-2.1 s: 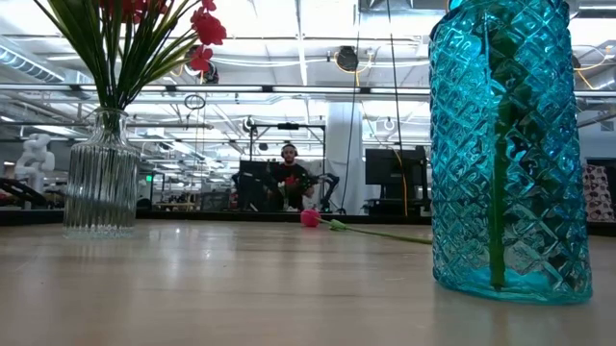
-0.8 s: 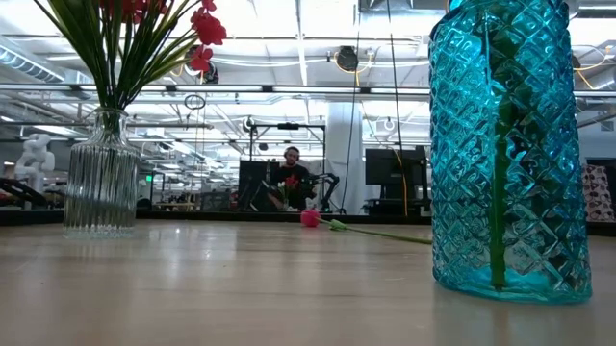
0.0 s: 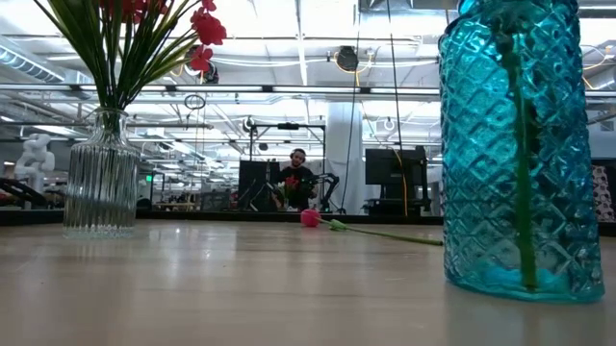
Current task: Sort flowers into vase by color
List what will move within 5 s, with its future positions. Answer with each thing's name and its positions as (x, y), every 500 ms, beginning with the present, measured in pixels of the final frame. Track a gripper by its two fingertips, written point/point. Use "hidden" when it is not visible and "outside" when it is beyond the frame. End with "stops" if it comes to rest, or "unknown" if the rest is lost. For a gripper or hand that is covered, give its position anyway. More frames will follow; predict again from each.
blue textured glass vase: (520, 147) (536, 149) (561, 150) stops
flower with thick green stem: (521, 136) (546, 139) (580, 140) (573, 140) (566, 140) stops
robot's right gripper: outside outside outside outside outside outside outside outside outside outside (354, 120)/(354, 120)

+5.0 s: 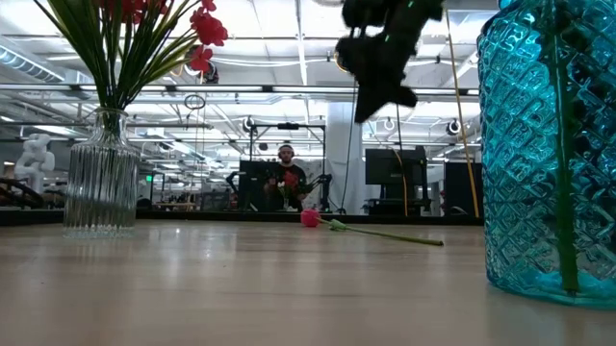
pink rose with green stem: (358, 230) (358, 230) (358, 230) (357, 230) (355, 231) (352, 231) (347, 231) (343, 231) (343, 231) (348, 230) (359, 229)
robot's left gripper: outside outside outside outside (125, 14)/(125, 14) (124, 54)/(124, 54) (126, 99)/(126, 99) (143, 93)/(143, 93) (148, 83)/(148, 83) stops
robot's right gripper: (354, 120)/(354, 120) (348, 192)/(354, 194) (329, 197)/(345, 201) (318, 231)/(336, 234) (314, 231)/(333, 235) (312, 231)/(331, 235) (309, 229)/(327, 234) (307, 229)/(325, 233) (307, 229)/(325, 234) (316, 231)/(326, 234) (338, 236)/(339, 236)

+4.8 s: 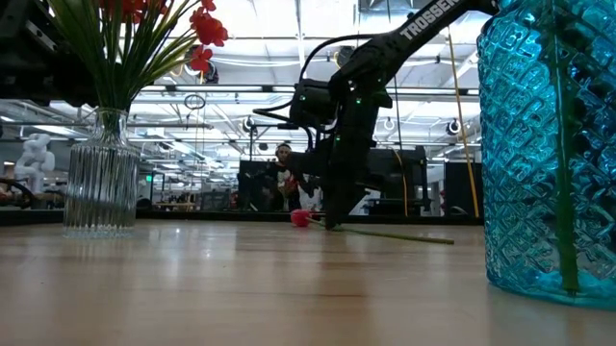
pink rose with green stem: (356, 230) (364, 229) (337, 162) (310, 96) (294, 56) hidden hidden hidden (141, 29) stops
robot's right gripper: (331, 235)/(332, 235) (342, 237)/(342, 237) (306, 177)/(306, 177) (305, 76)/(305, 76) (290, 1)/(290, 1) outside outside outside outside outside outside

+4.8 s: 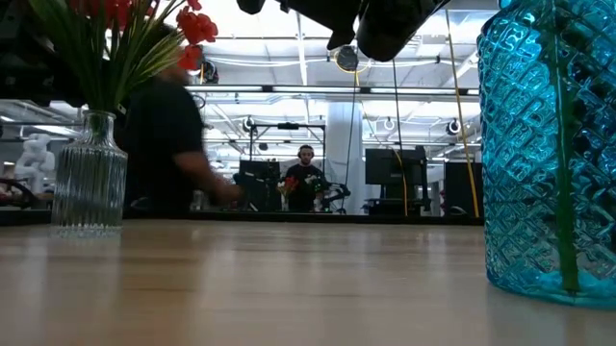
pink rose with green stem: (139, 29) (137, 28) (137, 27) (136, 28) (131, 33) (117, 52) (110, 70) (110, 85) (111, 92) (112, 97) (112, 98)
clear ribbed glass vase with red flowers: (90, 177) (90, 177) (90, 177) (90, 177) (90, 177) (90, 177) (90, 177) (102, 177) stops
robot's right gripper: outside outside outside outside outside outside outside (119, 39)/(119, 39) (118, 37)/(122, 41) (149, 15)/(156, 24) (231, 71)/(232, 75)

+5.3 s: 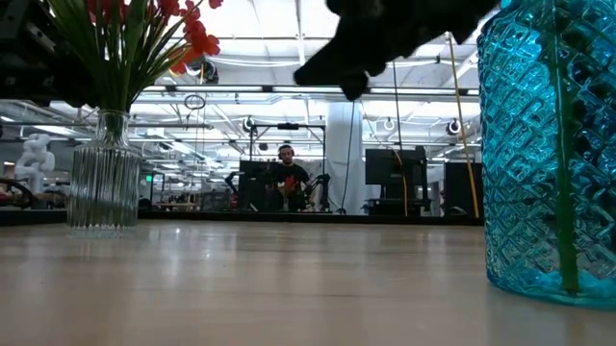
robot's right gripper: (278, 87)/(278, 88) (322, 90)/(322, 90) (335, 111)/(335, 111) (396, 101)/(396, 101) (445, 105)/(445, 105) (466, 93)/(466, 93) (482, 103)/(482, 103) stops

